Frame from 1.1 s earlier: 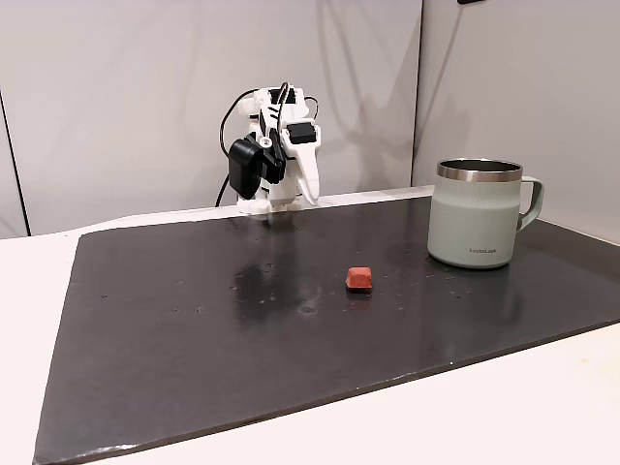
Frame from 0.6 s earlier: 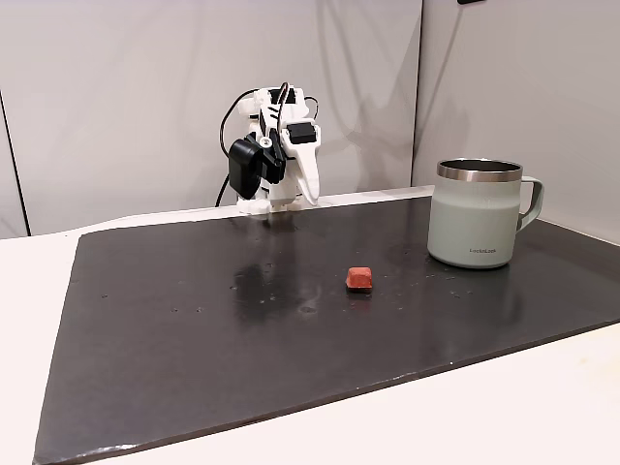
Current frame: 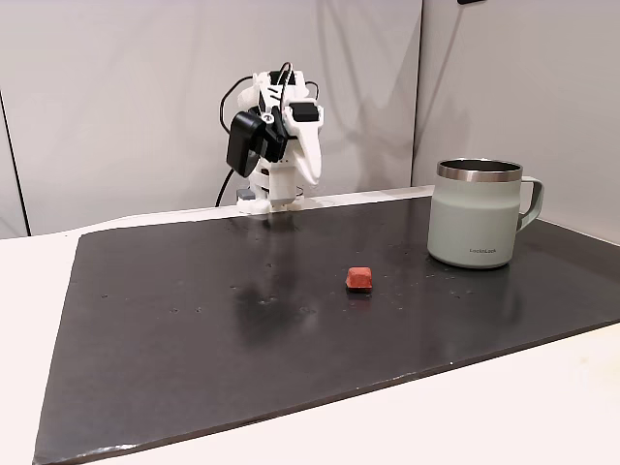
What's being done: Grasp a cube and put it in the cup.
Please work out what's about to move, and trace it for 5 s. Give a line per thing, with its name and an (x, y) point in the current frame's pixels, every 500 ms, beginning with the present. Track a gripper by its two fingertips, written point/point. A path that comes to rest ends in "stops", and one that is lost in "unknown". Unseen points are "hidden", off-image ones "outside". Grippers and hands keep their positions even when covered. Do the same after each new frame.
small red cube: (359, 279) (359, 279) (359, 279) (359, 279) (359, 279) (359, 279) (359, 279) (359, 267) (359, 206) (359, 145) (390, 114)
white robot gripper: (318, 178)/(315, 184) (331, 192)/(328, 194) (344, 205)/(341, 204) (353, 221)/(350, 216) (346, 244)/(344, 233) (354, 264)/(351, 251) (358, 279)/(355, 266) (360, 279)/(356, 266) (360, 215)/(356, 207) (360, 151)/(355, 148) (393, 116)/(383, 118)

